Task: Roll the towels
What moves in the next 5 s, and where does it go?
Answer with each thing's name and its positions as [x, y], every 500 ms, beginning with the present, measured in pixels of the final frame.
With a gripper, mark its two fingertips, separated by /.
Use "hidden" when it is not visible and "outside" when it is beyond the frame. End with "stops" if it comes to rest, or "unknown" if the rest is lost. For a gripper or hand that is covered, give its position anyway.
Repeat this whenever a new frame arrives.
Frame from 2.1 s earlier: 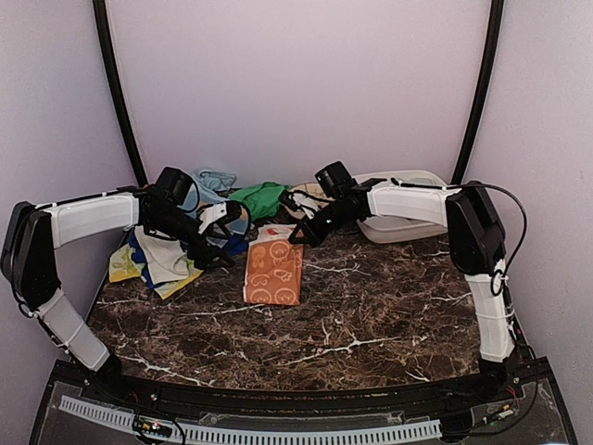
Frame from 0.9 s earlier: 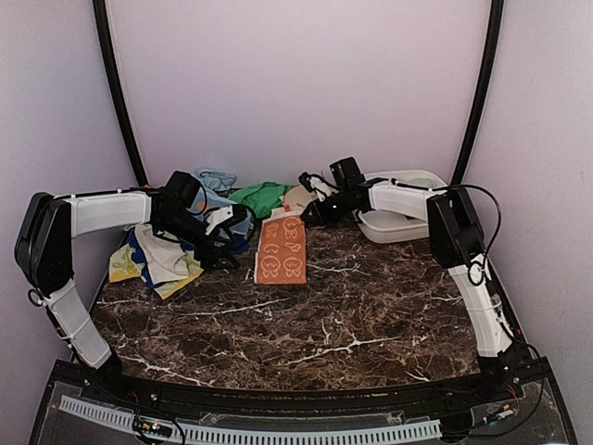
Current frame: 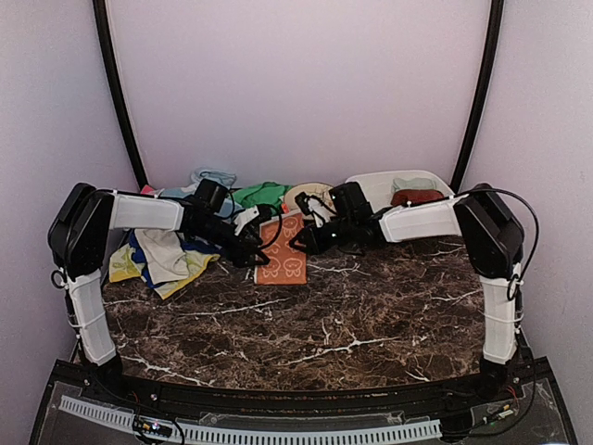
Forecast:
orange patterned towel: [282, 248] [283, 262] [288, 285] [290, 289] [293, 288] stops
robot's left gripper: [261, 243]/[268, 262] [269, 256]/[275, 274] [260, 264]/[260, 285] [257, 261]/[257, 281] [273, 281]/[271, 302] [278, 296]/[275, 319] [274, 268]/[273, 301] [243, 246]/[245, 269] [236, 266]/[238, 286] [232, 268]/[233, 289] [246, 290]/[239, 321]
robot's right gripper: [292, 244]/[299, 240] [293, 282]/[298, 281] [302, 313]/[311, 311] [295, 242]/[302, 243] [304, 259]/[311, 261] [304, 252]/[312, 253] [325, 186]/[354, 182] [308, 292]/[331, 263] [296, 334]/[302, 308] [296, 322]/[297, 318] [299, 316]/[299, 316]

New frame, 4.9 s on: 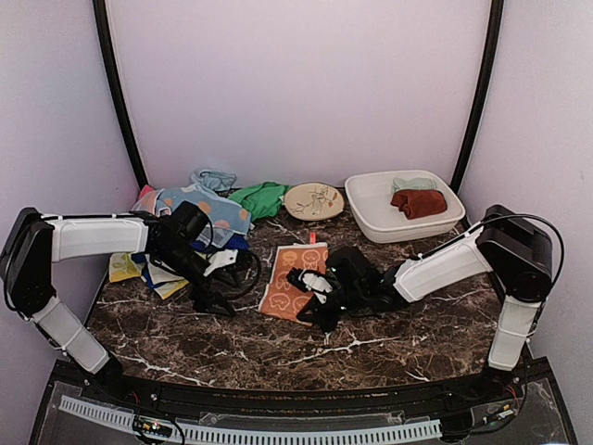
robot's left gripper: [240, 285]/[234, 315] [277, 290]/[268, 321] [282, 304]/[275, 325] [280, 314]/[278, 321] [280, 313]/[279, 315] [283, 317]/[283, 318] [282, 317]/[282, 318] [261, 292]/[262, 304] [265, 289]/[258, 319] [282, 301]/[274, 324] [280, 311]/[279, 313]
robot's right gripper: [299, 317]/[299, 317] [297, 321]/[297, 321] [298, 320]/[298, 320] [300, 316]/[301, 316] [317, 304]/[325, 294] [300, 344]/[301, 328] [298, 330]/[298, 319] [296, 318]/[296, 317] [300, 313]/[300, 313] stops

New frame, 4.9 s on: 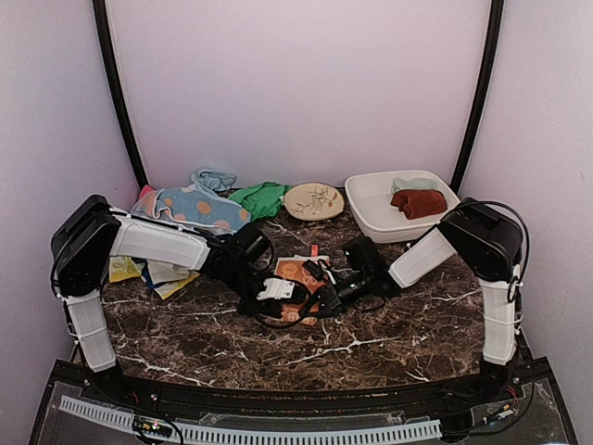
orange patterned towel: [298, 288] [290, 294] [288, 296] [289, 293] [288, 291] [281, 284] [275, 284] [275, 292] stops
robot's left gripper: [280, 311]/[279, 316] [276, 311]/[276, 313] [274, 318]/[274, 319] [278, 317]/[278, 317] [278, 317]/[278, 317] [258, 290]/[256, 298] [240, 291]/[237, 310] [263, 295]/[257, 317] [260, 309]/[259, 312] [256, 310]/[256, 312] [256, 314]/[256, 314]
robot's right gripper: [301, 314]/[302, 314] [321, 296]/[329, 293] [350, 267]/[380, 251] [314, 343]/[319, 314] [297, 324]/[296, 316] [290, 311]/[290, 309] [281, 307]/[282, 306] [278, 314]/[279, 314] [279, 318]/[279, 318] [302, 308]/[311, 304] [288, 346]/[290, 323]

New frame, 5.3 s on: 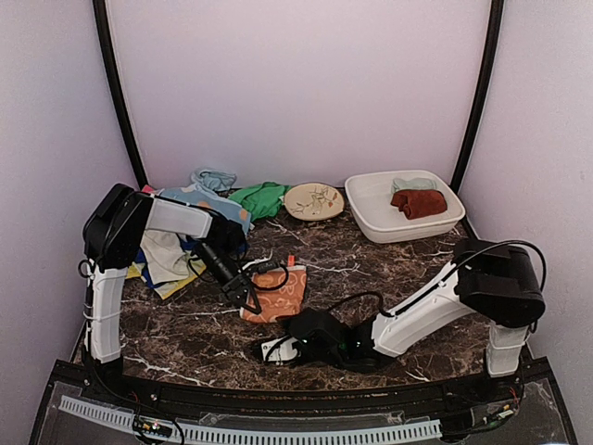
orange patterned towel: [274, 294] [270, 280] [265, 281] [258, 290] [259, 299] [265, 308] [268, 312] [267, 312] [266, 312] [266, 308] [265, 299]
robot's left gripper: [257, 312]/[258, 312] [256, 302]/[257, 306] [236, 285]/[237, 300] [235, 271]/[241, 286] [227, 262]/[235, 275] [238, 271]/[246, 281] [233, 248]/[240, 259] [253, 304]/[246, 330] [257, 310]/[252, 333] [256, 317]/[256, 321] [254, 310]/[254, 312]
robot's right gripper: [281, 336]/[278, 318] [273, 308]/[274, 304] [275, 302]/[275, 301] [262, 308]/[262, 307] [267, 316]/[267, 316] [276, 328]/[276, 328] [275, 332]/[276, 332] [273, 327]/[273, 327] [271, 325]/[271, 325] [274, 312]/[280, 316] [298, 320]/[307, 308]

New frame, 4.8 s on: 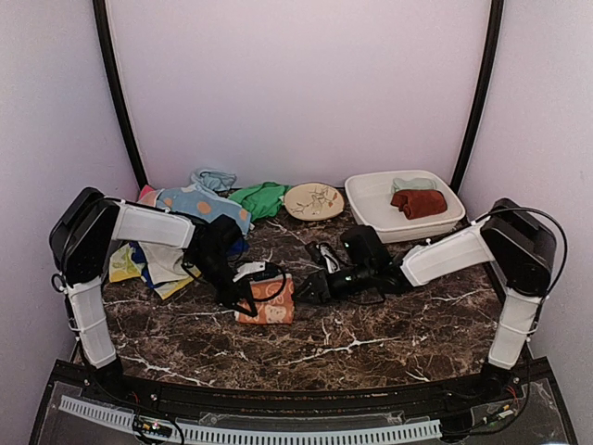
orange patterned towel: [266, 300] [265, 297] [264, 296] [258, 294] [250, 296] [243, 314] [242, 320] [245, 321] [245, 321] [246, 319] [246, 315]
robot's left gripper: [254, 311]/[254, 314] [254, 309]/[254, 310] [252, 310]/[252, 310] [249, 309]/[249, 310] [236, 288]/[238, 296] [229, 266]/[234, 276] [200, 258]/[201, 277] [234, 291]/[225, 321] [244, 313]/[241, 326] [244, 312]/[243, 322] [244, 307]/[244, 314]
robot's right gripper: [292, 299]/[301, 299] [279, 339]/[283, 316] [274, 324]/[270, 308] [265, 310]/[264, 304] [259, 310]/[259, 307] [252, 333]/[252, 330] [250, 331]/[251, 330] [251, 329]/[252, 329] [249, 327]/[251, 328] [267, 307]/[274, 309] [306, 281]/[339, 260]

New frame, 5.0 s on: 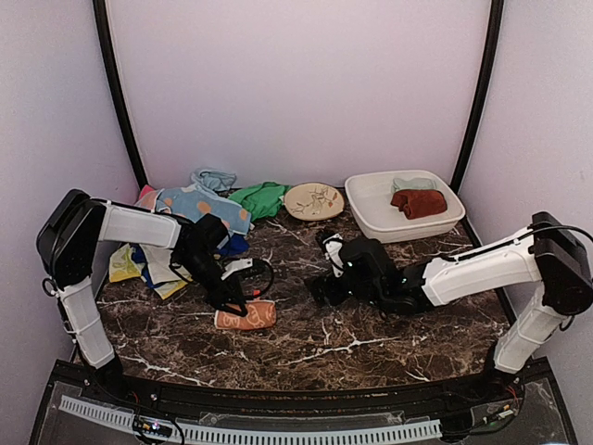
orange patterned towel: [246, 315] [245, 315] [244, 315] [244, 314] hidden [239, 299] [294, 245] [382, 176] [424, 208] stops
robot's left gripper: [244, 307]/[244, 314] [243, 306]/[244, 313] [243, 305]/[243, 312] [242, 305]/[243, 311] [240, 307]/[241, 311] [209, 265]/[212, 269] [189, 239]/[194, 244] [190, 246]/[195, 250] stops
robot's right gripper: [306, 281]/[339, 261] [271, 308]/[292, 269] [249, 343]/[247, 309] [252, 323]/[254, 294] [247, 321]/[247, 298] [240, 312]/[241, 304] [303, 237]/[309, 237] [393, 162]/[399, 166] [442, 205]/[446, 212] [430, 209]/[433, 216] [431, 206]/[433, 212]

